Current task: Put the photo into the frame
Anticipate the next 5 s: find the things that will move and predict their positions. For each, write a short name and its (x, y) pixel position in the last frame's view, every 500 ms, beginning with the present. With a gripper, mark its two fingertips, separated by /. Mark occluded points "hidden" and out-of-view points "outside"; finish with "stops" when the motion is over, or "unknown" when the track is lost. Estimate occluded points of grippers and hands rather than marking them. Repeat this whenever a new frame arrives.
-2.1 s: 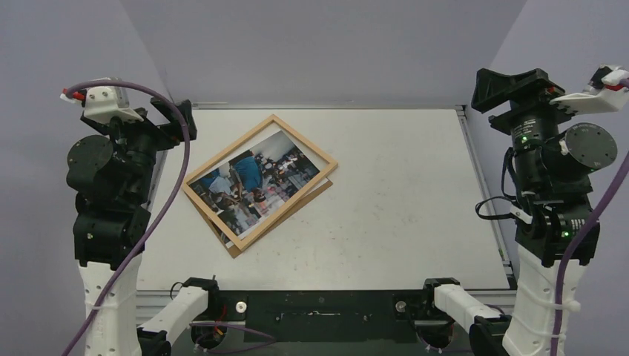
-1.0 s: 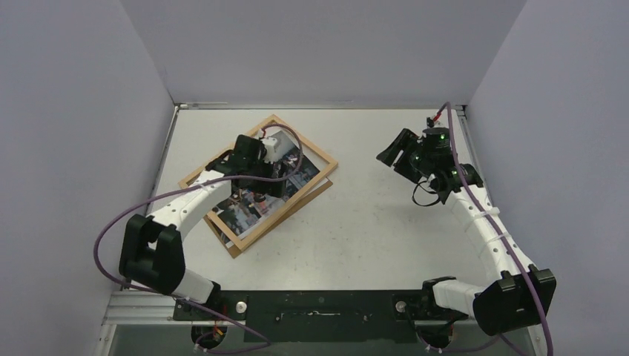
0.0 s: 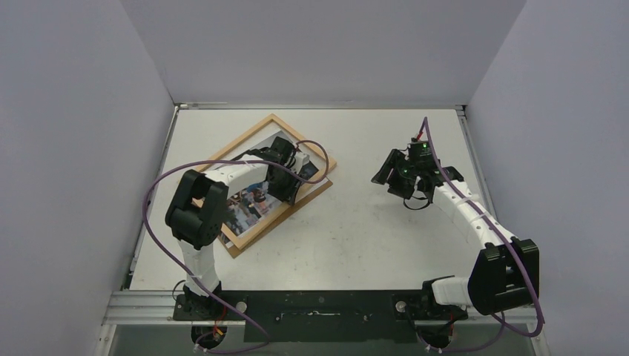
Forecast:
wooden picture frame: (258, 178) (253, 171) (232, 161) (226, 157) (225, 161) (225, 161) (230, 162) (246, 169) (262, 188) (281, 178) (322, 161)
robot's left gripper: (285, 201)/(293, 204) (286, 184)/(291, 187) (264, 149)/(270, 150) (257, 141)/(264, 141) (258, 144)/(265, 144) (258, 143)/(265, 143) (241, 127)/(271, 122) (235, 113)/(267, 111) (230, 142)/(261, 135) (219, 129)/(249, 119) (221, 160)/(250, 150)
robot's right gripper: (373, 180)/(388, 190) (369, 181)/(384, 191) (337, 164)/(353, 176) (272, 171)/(286, 183) (247, 179)/(261, 190) (251, 184)/(253, 187) (255, 184)/(259, 185) (293, 184)/(297, 184) (316, 197)/(319, 197) (328, 164)/(331, 165) (351, 150)/(357, 151)

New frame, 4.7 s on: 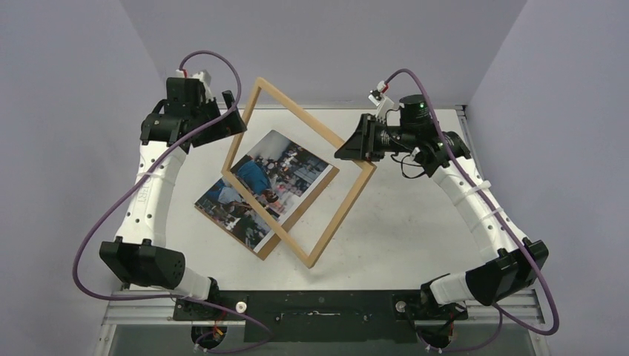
wooden picture frame: (292, 171) (351, 151) (410, 137) (428, 139) (414, 148) (395, 158) (386, 167) (383, 170) (383, 171) (388, 173) (396, 177)
robot's left gripper: (216, 137)/(246, 127) (226, 183)/(254, 173) (241, 194)/(266, 184) stops
robot's right gripper: (336, 155)/(341, 155) (375, 143)/(382, 144) (423, 135)/(433, 135) (434, 138)/(443, 138) (403, 155)/(411, 153) (364, 191)/(371, 188) (350, 207)/(356, 205) (341, 210)/(353, 206) (344, 209)/(350, 208) (347, 209)/(353, 208) (350, 212)/(357, 212)

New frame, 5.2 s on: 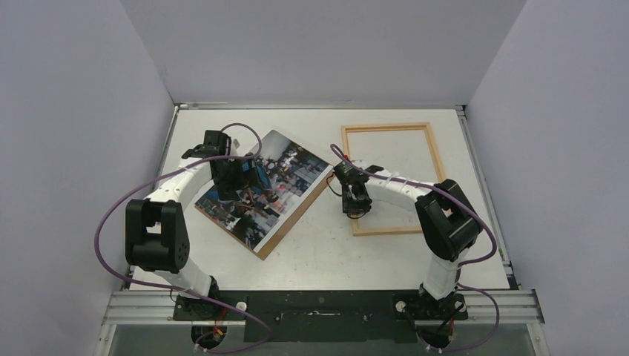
robot's left gripper: (240, 198)/(264, 188) (242, 199)/(265, 188) (244, 207)/(267, 195) (244, 203)/(269, 193) (257, 193)/(279, 182) (258, 193)/(279, 184) (250, 202)/(269, 194) stops
robot's right gripper: (351, 212)/(359, 212) (345, 198)/(359, 198) (330, 184)/(345, 186) (324, 166)/(338, 170) (321, 166)/(333, 171) (327, 161)/(339, 167) (329, 159)/(341, 165) (322, 150)/(330, 159) (319, 151)/(325, 158) (321, 149)/(326, 154) (321, 148)/(323, 151)

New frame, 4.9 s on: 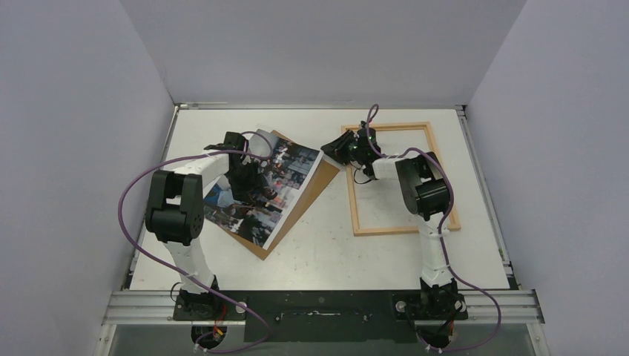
clear plastic sheet: (270, 186) (271, 185) (279, 180) (276, 183) (276, 182) (277, 182) (279, 181) (287, 177) (307, 168) (334, 160) (374, 151)
robot's left gripper: (251, 202)/(266, 196) (251, 201)/(267, 196) (248, 202)/(267, 195) (248, 206)/(263, 201) (247, 206)/(262, 202) (247, 207)/(262, 202) (247, 208)/(262, 203) (238, 206)/(259, 199) (233, 202)/(252, 195) (241, 175)/(259, 167) (254, 118)/(275, 107)
robot's right gripper: (321, 148)/(324, 151) (322, 148)/(322, 149) (326, 136)/(327, 137) (322, 144)/(325, 147) (322, 143)/(326, 145) (324, 141)/(327, 143) (326, 138)/(327, 139) (331, 127)/(332, 127) (343, 109)/(345, 109) (362, 97)/(364, 97) (395, 74)/(397, 74)

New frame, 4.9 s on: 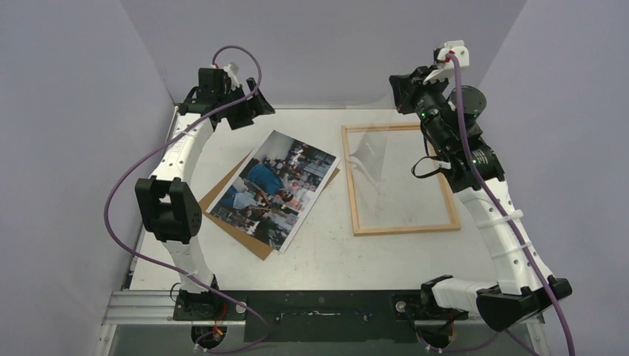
clear plastic sheet: (371, 152) (391, 140) (370, 123) (350, 108) (360, 110) (367, 113) (367, 110) (366, 107) (361, 104) (354, 102) (349, 106)
robot's left gripper: (254, 122)/(274, 111) (266, 98)/(284, 92) (275, 84)/(290, 87) (292, 84)/(298, 93) (298, 82)/(299, 94) (302, 78)/(304, 87) (307, 80)/(307, 90) (316, 78)/(315, 88) (316, 76)/(316, 86) (308, 81)/(306, 88) (300, 86)/(299, 89)
robot's right gripper: (393, 76)/(395, 76) (408, 65)/(410, 64) (399, 67)/(401, 66) (395, 69)/(397, 68) (402, 64)/(404, 62) (408, 61)/(410, 59) (413, 57)/(414, 56) stops

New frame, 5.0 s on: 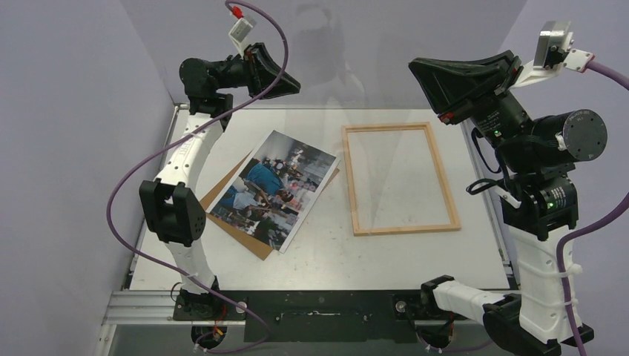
wooden picture frame: (399, 178) (399, 178) (399, 178) (399, 178) (399, 178) (399, 178) (399, 178) (390, 181) (374, 189) stops
printed photo: (274, 189) (274, 189) (274, 189) (274, 189) (274, 189) (274, 189) (274, 189) (274, 189) (258, 192) (251, 194) (251, 194)
brown backing board: (267, 192) (267, 192) (267, 192) (267, 192) (267, 192) (267, 192) (267, 192) (267, 192) (251, 195) (244, 197) (244, 197)
clear plastic sheet: (349, 106) (343, 108) (334, 109) (318, 112) (269, 125) (257, 131) (255, 144) (264, 136) (263, 135) (262, 134) (255, 131)
robot's left gripper: (300, 86)/(299, 89) (298, 88)/(296, 93) (289, 88)/(289, 90) (275, 87)/(274, 88) (244, 103)/(244, 103) (237, 100)/(237, 99) (238, 108)/(238, 107) (236, 98)/(237, 97) (241, 99)/(241, 98) (242, 99)/(242, 97) (231, 93)/(232, 92)
robot's right gripper: (413, 59)/(415, 57) (407, 63)/(409, 62) (402, 68)/(404, 67) (388, 76)/(412, 68) (385, 106)/(418, 108) (357, 178)/(380, 181) (351, 195)/(358, 195) (341, 195)/(345, 196) (321, 201)/(325, 200) (315, 200)/(330, 198) (321, 197)/(328, 196)

